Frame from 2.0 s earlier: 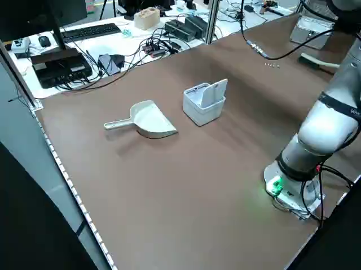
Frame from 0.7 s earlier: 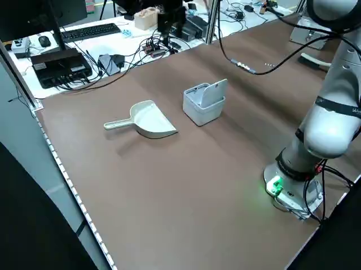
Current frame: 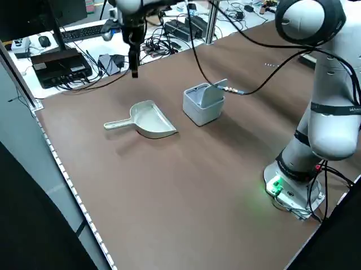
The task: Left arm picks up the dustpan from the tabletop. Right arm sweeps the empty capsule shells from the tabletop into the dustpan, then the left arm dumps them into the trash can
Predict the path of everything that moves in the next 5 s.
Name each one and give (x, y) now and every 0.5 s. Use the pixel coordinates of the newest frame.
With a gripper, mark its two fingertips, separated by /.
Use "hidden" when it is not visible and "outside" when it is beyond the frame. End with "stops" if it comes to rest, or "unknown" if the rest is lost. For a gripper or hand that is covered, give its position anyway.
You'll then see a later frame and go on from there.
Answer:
white dustpan: (146, 120) (146, 120) (146, 120) (146, 120) (146, 120) (146, 120) (146, 121) (145, 114) (144, 107) (148, 90) (163, 61)
robot's left gripper: (139, 64)/(137, 75) (121, 85)/(127, 98) (118, 99)/(126, 111) (112, 113)/(120, 127) (118, 119)/(125, 132) (116, 123)/(123, 135) (117, 124)/(122, 134) (118, 126)/(121, 133) (115, 123)/(119, 127) (116, 90)/(120, 95) (131, 58)/(135, 63)
robot's right gripper: (327, 30)/(322, 31) (325, 46)/(319, 49) (327, 55)/(322, 58) (331, 60)/(326, 64) (331, 65)/(327, 68) stops

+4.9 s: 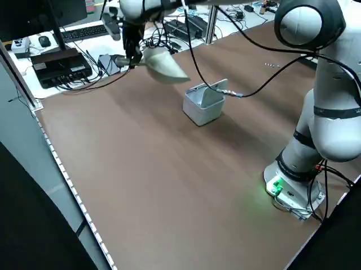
white dustpan: (158, 65) (178, 49) (198, 36) (213, 43) (228, 51) (242, 57) (248, 63) (255, 68) (258, 71) stops
white hand brush: (317, 62) (316, 62) (315, 60) (312, 49) (307, 41) (301, 38) (295, 44) (290, 51) (286, 56) (284, 58) (281, 61)
robot's left gripper: (127, 65)/(131, 70) (153, 41)/(157, 46) (174, 35)/(178, 39) (188, 41)/(192, 44) (204, 47)/(208, 50) (222, 54)/(226, 56) (235, 61)/(239, 64) (238, 66)/(242, 69) stops
robot's right gripper: (331, 66)/(330, 67) (331, 65)/(330, 66) (329, 62)/(328, 63) (323, 50)/(322, 51) (314, 39)/(312, 40) (312, 37)/(309, 38) (305, 42)/(302, 43) (298, 54)/(295, 56) (297, 59)/(294, 61) (294, 63)/(291, 65) (291, 65)/(288, 66)

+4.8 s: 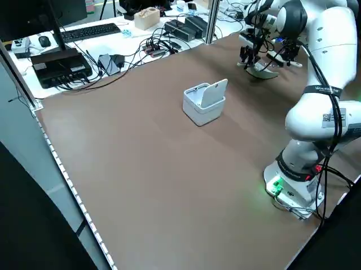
white dustpan: (259, 70) (259, 70) (259, 70) (259, 70) (259, 70) (259, 70) (259, 70) (259, 69) (258, 69) (258, 65) (257, 60)
white hand brush: (282, 60) (280, 62) (277, 63) (275, 64) (275, 65) (273, 67) (272, 68) (272, 65) (273, 62) hidden hidden
robot's right gripper: (292, 64)/(289, 65) (290, 65)/(287, 67) (288, 69)/(285, 70) (285, 70)/(282, 71) (284, 72)/(282, 73) (284, 73)/(281, 74) (282, 76)/(279, 77) (280, 74)/(277, 75) (282, 66)/(279, 67) (286, 59)/(283, 59) (290, 39)/(287, 39)

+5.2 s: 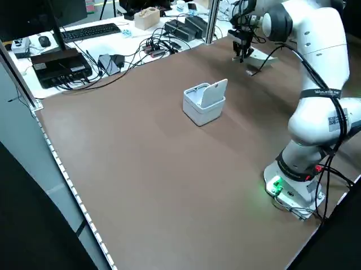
white dustpan: (257, 59) (245, 46) (233, 36) (220, 39) (208, 41) (195, 42) (189, 45) (187, 48) (184, 51) (182, 56) (181, 60)
robot's left gripper: (237, 61)/(240, 63) (227, 50)/(230, 53) (210, 40)/(213, 42) (190, 41)/(192, 44) (171, 38)/(172, 42) (163, 39)/(164, 44) (158, 47)/(160, 52) (157, 55)/(160, 60) (153, 55)/(155, 61) (152, 57)/(154, 63) (151, 58)/(153, 64)
robot's right gripper: (293, 30)/(291, 31) (304, 24)/(302, 24) (321, 30)/(319, 31) (329, 51)/(327, 52) (326, 61)/(325, 62) (325, 68)/(323, 69) (325, 71)/(324, 72) stops

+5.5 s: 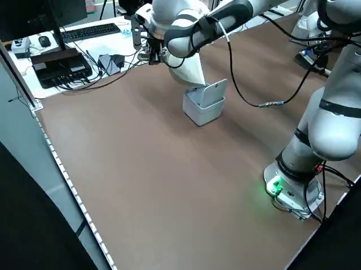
white dustpan: (180, 65) (178, 66) (180, 67) (183, 67) (185, 67) (187, 64) (188, 64) (188, 65) (188, 66) stops
robot's left gripper: (151, 57)/(152, 64) (148, 56)/(149, 63) (147, 50)/(147, 57) (154, 49)/(153, 56) (162, 48)/(161, 55) (167, 40)/(165, 47) (169, 44)/(167, 51) (172, 41)/(170, 48) (174, 41)/(172, 47) (175, 41)/(172, 47) (171, 41)/(169, 48)
robot's right gripper: (326, 71)/(324, 72) (326, 71)/(324, 72) (326, 68)/(324, 69) (329, 68)/(328, 69) (329, 68)/(328, 70) (329, 67)/(327, 69) (329, 66)/(326, 68) (329, 57)/(324, 61) (317, 31)/(311, 33) (315, 6)/(309, 7) outside

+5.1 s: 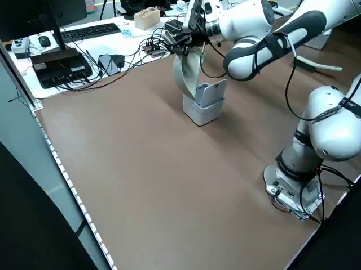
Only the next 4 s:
white dustpan: (186, 67) (187, 66) (189, 65) (188, 63) (182, 59) (175, 56) (168, 58) (160, 64) (152, 71)
robot's left gripper: (170, 42)/(168, 49) (172, 40)/(170, 47) (176, 36)/(173, 42) (176, 36)/(173, 42) (164, 42)/(163, 48) (152, 38)/(151, 45) (132, 43)/(132, 50) (122, 51)/(124, 57) (118, 70)/(120, 76)

